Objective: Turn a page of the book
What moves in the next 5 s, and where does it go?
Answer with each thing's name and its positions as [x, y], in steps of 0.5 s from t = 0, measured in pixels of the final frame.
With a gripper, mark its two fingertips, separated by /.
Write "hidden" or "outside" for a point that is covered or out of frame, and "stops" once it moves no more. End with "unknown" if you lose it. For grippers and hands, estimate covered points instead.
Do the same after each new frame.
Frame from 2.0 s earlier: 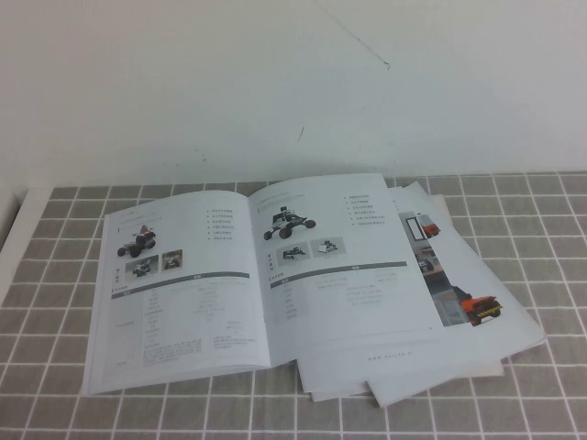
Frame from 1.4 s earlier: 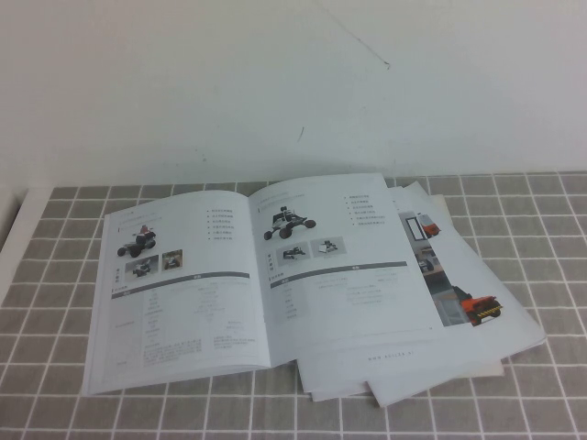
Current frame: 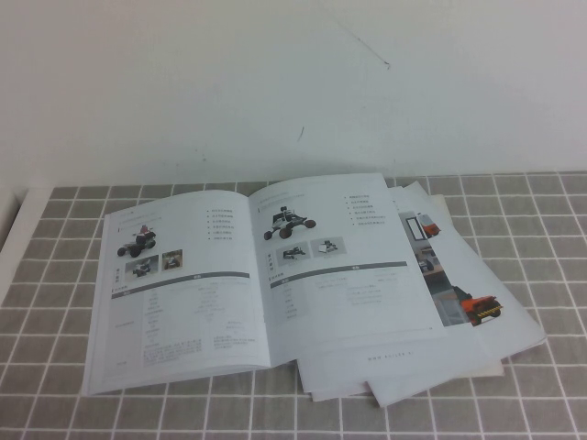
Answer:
robot's left gripper: outside outside outside [59, 286]/[59, 286] [115, 265]/[115, 265] [139, 196]/[139, 196] [172, 155]/[172, 155] [120, 158]/[120, 158] [97, 261]/[97, 261] [201, 183]/[201, 183] [209, 227]/[209, 227]
robot's right gripper: outside outside outside outside outside outside outside [577, 339]/[577, 339] outside outside outside

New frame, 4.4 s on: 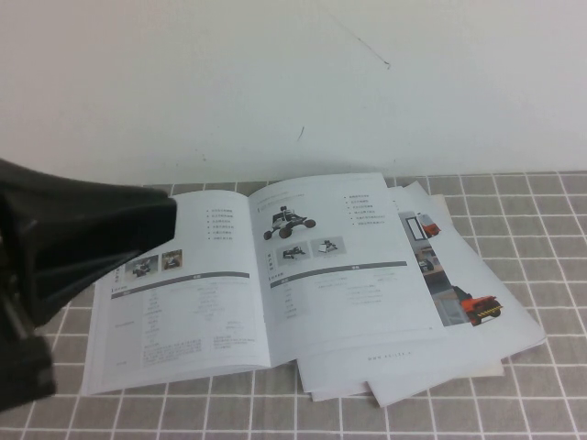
printed book page: [337, 265] [337, 265] [337, 265] [337, 263] [337, 262] [337, 262] [333, 253] [335, 257] stops
robot's left gripper: [184, 191]/[184, 191] [214, 205]/[214, 205] [186, 260]/[186, 260] [201, 307]/[201, 307] stops
robot's right gripper: outside outside [525, 250]/[527, 249] [438, 228]/[460, 221] [411, 257]/[430, 252] [403, 262]/[421, 257] [386, 257]/[403, 253] [365, 241]/[378, 238] [400, 239]/[418, 232] [404, 259]/[422, 252] [402, 262]/[420, 255]

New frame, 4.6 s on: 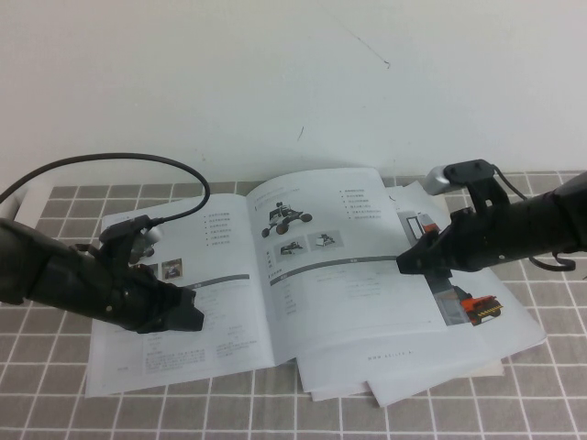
printed book page: [336, 259] [336, 259] [336, 259] [336, 259] [333, 259] [322, 251] [302, 234] [282, 221] [267, 223] [248, 230] [227, 238]
robot's left gripper: [203, 308]/[203, 308] [203, 308]/[203, 308] [203, 308]/[203, 308] [203, 308]/[203, 308] [203, 308]/[203, 308] [203, 308]/[203, 308] [203, 308]/[203, 308] [204, 308]/[204, 308] [206, 293]/[206, 293] [178, 178]/[178, 178] [204, 176]/[204, 176]
robot's right gripper: [404, 260]/[422, 253] [401, 263]/[419, 256] [392, 266]/[409, 261] [395, 260]/[413, 254] [398, 264]/[416, 258] [380, 260]/[396, 256] [357, 231]/[369, 229] [315, 212]/[321, 208] [272, 221]/[279, 214] [265, 193]/[272, 185] [266, 209]/[273, 201]

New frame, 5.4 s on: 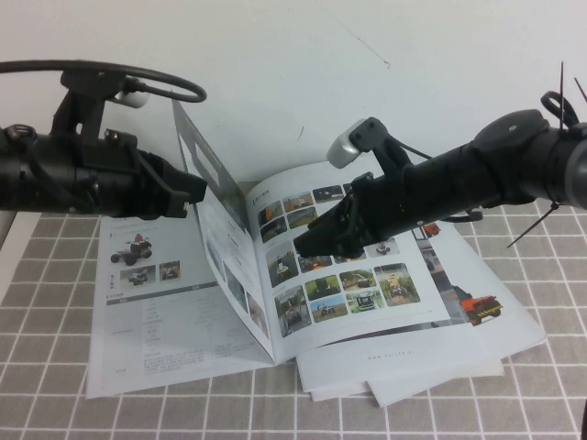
printed book page: [229, 238] [177, 292] stops
robot's left gripper: [204, 174]/[204, 174] [195, 183]/[195, 183] [204, 277]/[204, 277] [215, 291]/[215, 291] [190, 218]/[190, 218] [47, 317]/[47, 317] [17, 354]/[17, 354] [63, 419]/[63, 419] outside outside outside
robot's right gripper: [302, 243]/[314, 229] [270, 275]/[284, 258] [354, 257]/[369, 245] [372, 271]/[381, 264] [508, 73]/[508, 73] outside outside outside outside outside outside

